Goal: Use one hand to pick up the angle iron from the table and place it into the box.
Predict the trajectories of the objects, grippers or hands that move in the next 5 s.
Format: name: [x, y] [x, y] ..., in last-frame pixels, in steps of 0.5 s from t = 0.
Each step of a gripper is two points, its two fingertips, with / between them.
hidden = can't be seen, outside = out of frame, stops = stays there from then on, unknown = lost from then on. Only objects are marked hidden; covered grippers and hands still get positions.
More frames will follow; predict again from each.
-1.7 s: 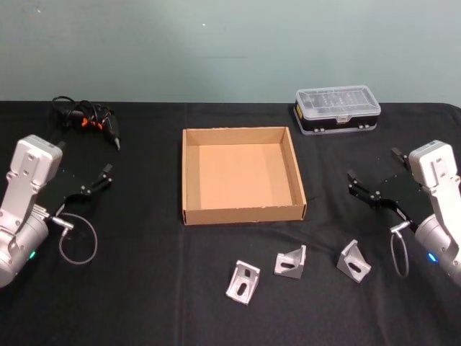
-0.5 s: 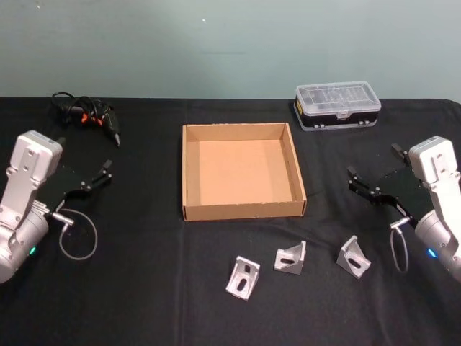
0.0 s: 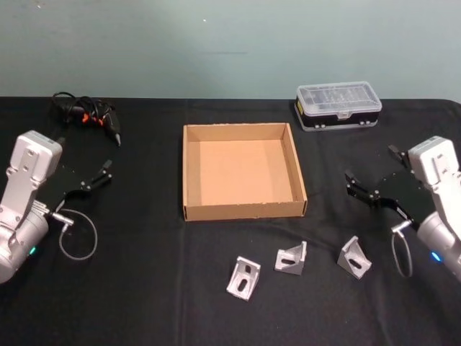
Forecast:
silver angle iron: [354, 259] [354, 259] [354, 259] [354, 259] [354, 259] [353, 258] [354, 253] [359, 249] [358, 241] [329, 198] [285, 161]
robot's right gripper: [350, 175]/[390, 151] [363, 211]/[403, 183] [359, 263]/[396, 230] [345, 267]/[380, 236] [336, 264]/[371, 236] [335, 264]/[368, 237] [343, 257]/[361, 243] [353, 251]/[356, 250] [354, 244]/[355, 243] [326, 199]/[327, 198] [273, 160]/[274, 160]

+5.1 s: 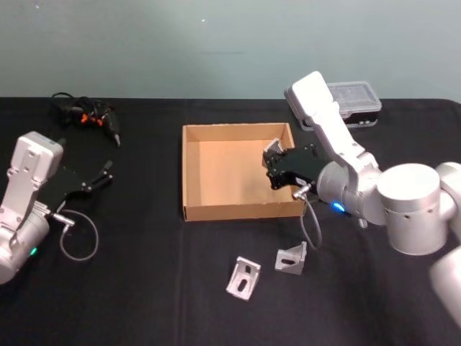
silver angle iron: [276, 155] [267, 153] [261, 167] [258, 170] stops
robot's right gripper: [267, 157]/[269, 156] [259, 154]/[260, 153] [256, 154]/[262, 150] [247, 158]/[268, 145] [244, 163]/[279, 140] [277, 188]/[308, 161] [309, 240]/[333, 205] [297, 273]/[316, 232] [294, 276]/[311, 236] [290, 276]/[308, 237] [290, 274]/[306, 240]

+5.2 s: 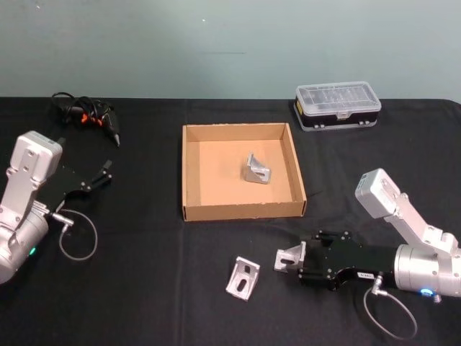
silver angle iron: [291, 261] [290, 263] [290, 259] [284, 222] [277, 184] [271, 164] [274, 169] [278, 177] stops
robot's right gripper: [291, 270]/[304, 242] [294, 265]/[302, 247] [294, 261]/[303, 243] [285, 220]/[296, 204] [271, 173]/[285, 162] [267, 163]/[282, 154] [268, 163]/[283, 154] [262, 167]/[289, 151] [259, 169]/[292, 150] [256, 178]/[289, 156] [268, 211]/[299, 182]

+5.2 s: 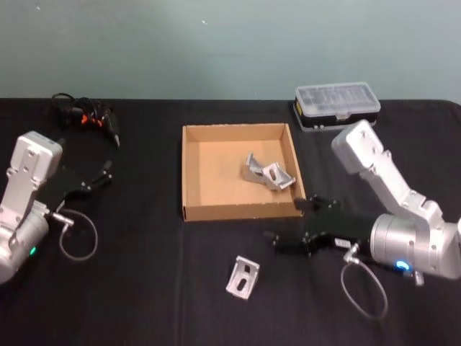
silver angle iron: [243, 280] [243, 280] [243, 280] [243, 280] [243, 282] [243, 285] [243, 282] [228, 222] [221, 185] [224, 176] [227, 181]
robot's right gripper: [268, 241]/[296, 208] [250, 285]/[275, 245] [240, 285]/[265, 247] [235, 285]/[260, 249] [241, 276]/[254, 256] [249, 268]/[251, 264] [249, 265]/[251, 262] [238, 215]/[240, 212] [224, 167]/[227, 165] [231, 167]/[234, 165] [233, 166]/[236, 164]

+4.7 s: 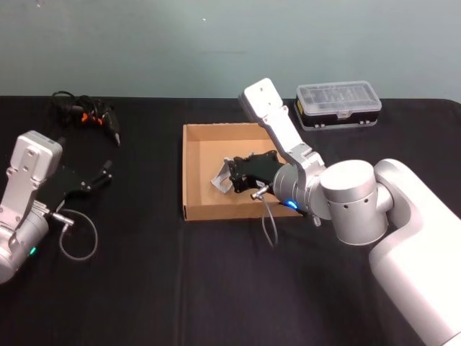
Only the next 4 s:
silver angle iron: [226, 176] [228, 185] stops
robot's right gripper: [233, 166]/[236, 164] [230, 167]/[237, 163] [221, 172]/[244, 157] [216, 175]/[250, 151] [234, 168]/[271, 143] [269, 172]/[310, 148] [273, 176]/[313, 152] stops

